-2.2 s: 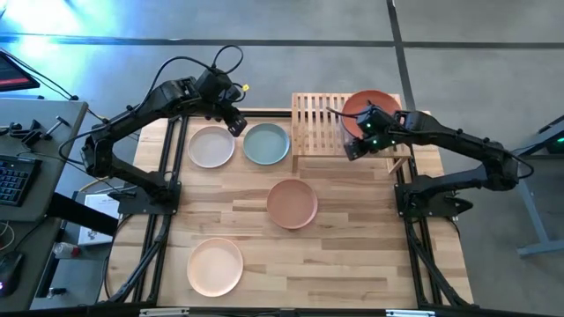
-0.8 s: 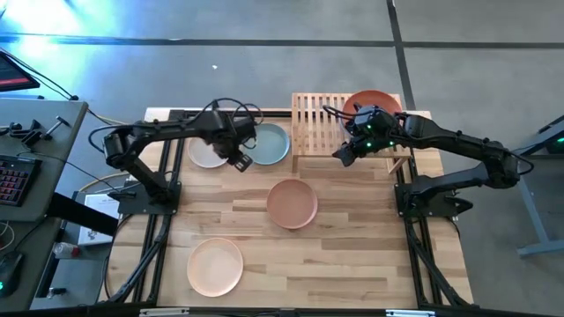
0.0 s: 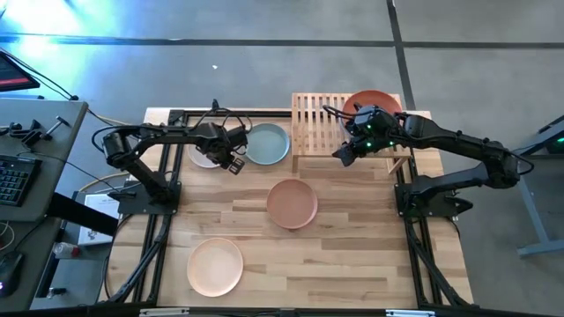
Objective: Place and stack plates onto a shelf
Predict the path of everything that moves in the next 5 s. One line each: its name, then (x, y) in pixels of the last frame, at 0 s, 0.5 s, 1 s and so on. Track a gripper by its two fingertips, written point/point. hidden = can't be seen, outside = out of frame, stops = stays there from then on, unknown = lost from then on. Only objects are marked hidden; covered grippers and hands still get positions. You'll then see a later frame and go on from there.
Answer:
white plate: (211, 147) (209, 148) (205, 153) (221, 139) (242, 120) (257, 110) (266, 105) (268, 106) (271, 108) (275, 107) (278, 106)
robot's left gripper: (221, 161)/(225, 164) (217, 166)/(221, 169) (221, 169)/(221, 169) (229, 160)/(229, 161) (243, 145)/(243, 145) (252, 135)/(252, 135) (252, 128)/(252, 128) (253, 131)/(253, 131) (255, 133)/(255, 133) (261, 131)/(261, 131) (262, 130)/(262, 130)
robot's right gripper: (333, 155)/(336, 152) (333, 155)/(336, 152) (333, 155)/(336, 152) (333, 155)/(336, 152) (331, 143)/(335, 141) (320, 119)/(324, 117) (321, 87)/(324, 84) (314, 83)/(319, 80) (304, 96)/(310, 94) (301, 102)/(307, 99) (304, 100)/(305, 100)

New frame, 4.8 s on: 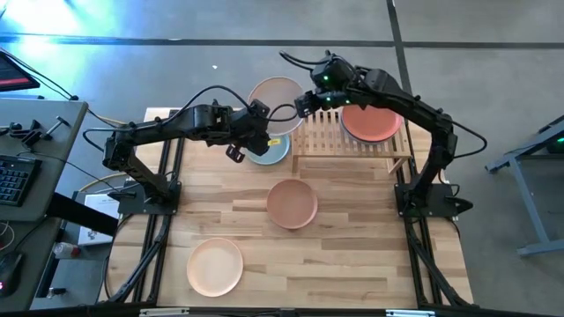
white plate: (277, 106) (280, 106) (284, 109) (291, 107) (300, 113) (301, 114) (305, 114) (304, 113) (303, 111) (306, 114) (311, 115)
robot's right gripper: (302, 101)/(306, 99) (308, 102)/(309, 102) (311, 102)/(311, 102) (315, 96)/(315, 96) (326, 100)/(326, 100) (325, 106)/(325, 106) (329, 105)/(329, 105) (335, 100)/(335, 100) (333, 99)/(333, 99) (330, 105)/(330, 105) (338, 109)/(338, 109)

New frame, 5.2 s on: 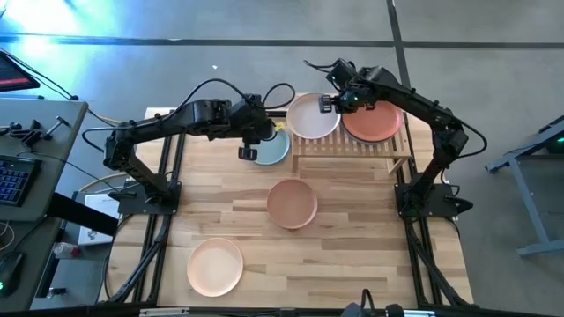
robot's left gripper: (265, 123)/(264, 131) (265, 124)/(265, 131) (265, 124)/(265, 131) (265, 124)/(265, 131) (265, 124)/(265, 131) (265, 124)/(265, 131) (265, 124)/(265, 131) (265, 124)/(265, 131) (265, 124)/(265, 132) (264, 125)/(264, 132) (251, 137)/(252, 143)
robot's right gripper: (338, 109)/(338, 109) (338, 109)/(339, 109) (336, 108)/(340, 108) (333, 119)/(337, 119) (339, 120)/(343, 120) (343, 117)/(348, 116) (325, 127)/(329, 126) (330, 128)/(334, 128) (334, 127)/(339, 126) (336, 124)/(340, 123) (324, 117)/(328, 115)

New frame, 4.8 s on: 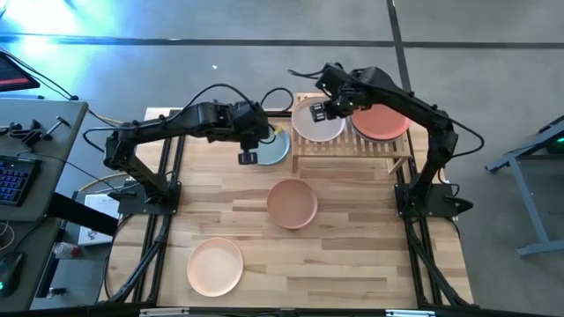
blue plate: (266, 144) (266, 144) (266, 144) (266, 144) (265, 144) (261, 144) (256, 144) (261, 146) (265, 148) (269, 151) (270, 155)
robot's left gripper: (258, 130)/(259, 137) (247, 146)/(248, 152) (247, 159)/(246, 165) (252, 161)/(251, 166) (254, 160)/(253, 165) (254, 161)/(253, 166) (253, 165)/(253, 166) (249, 166)/(249, 166) (247, 162)/(247, 162) (247, 168)/(247, 168) (248, 173)/(248, 173)
robot's right gripper: (329, 114)/(333, 113) (323, 123)/(326, 121) (331, 128)/(334, 125) (331, 127)/(334, 124) (333, 128)/(336, 125) (333, 128)/(336, 125) (333, 128)/(336, 125) (330, 126)/(333, 123) (313, 126)/(318, 123) (301, 146)/(306, 143) (299, 149)/(304, 146)

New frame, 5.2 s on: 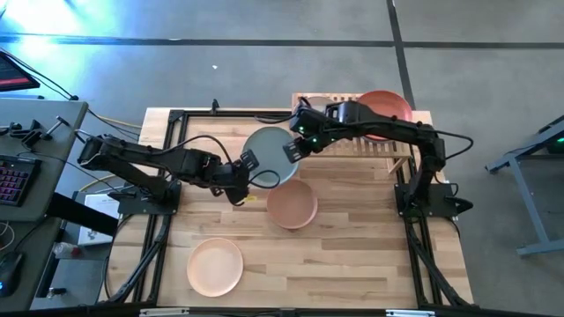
blue plate: (271, 157) (271, 156) (271, 156) (273, 156) (277, 155) (287, 137) (310, 116) (321, 107) (320, 110) (320, 113) (320, 115)
robot's left gripper: (249, 171)/(249, 171) (250, 170)/(250, 171) (251, 171)/(251, 172) (252, 172)/(250, 175) (253, 167)/(251, 172) (252, 152)/(251, 158) (248, 138)/(248, 144) (246, 132)/(247, 138) (246, 126)/(248, 132) stops
robot's right gripper: (298, 150)/(303, 147) (297, 150)/(298, 150) (298, 150)/(298, 150) (299, 150)/(299, 150) (302, 144)/(302, 144) (310, 127)/(310, 127) (332, 105)/(332, 105) (343, 97)/(343, 97) (342, 101)/(342, 101) stops

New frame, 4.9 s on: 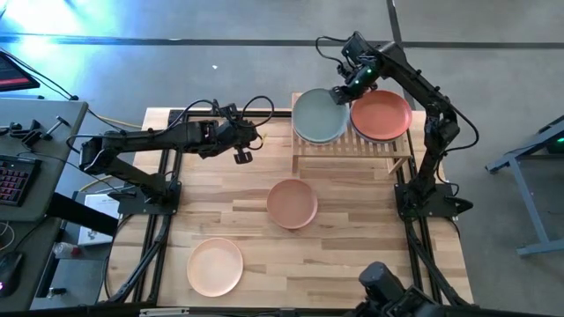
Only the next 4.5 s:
robot's left gripper: (248, 124)/(250, 130) (248, 124)/(250, 130) (248, 124)/(250, 130) (249, 125)/(251, 131) (250, 124)/(253, 130) (262, 113)/(266, 118) stops

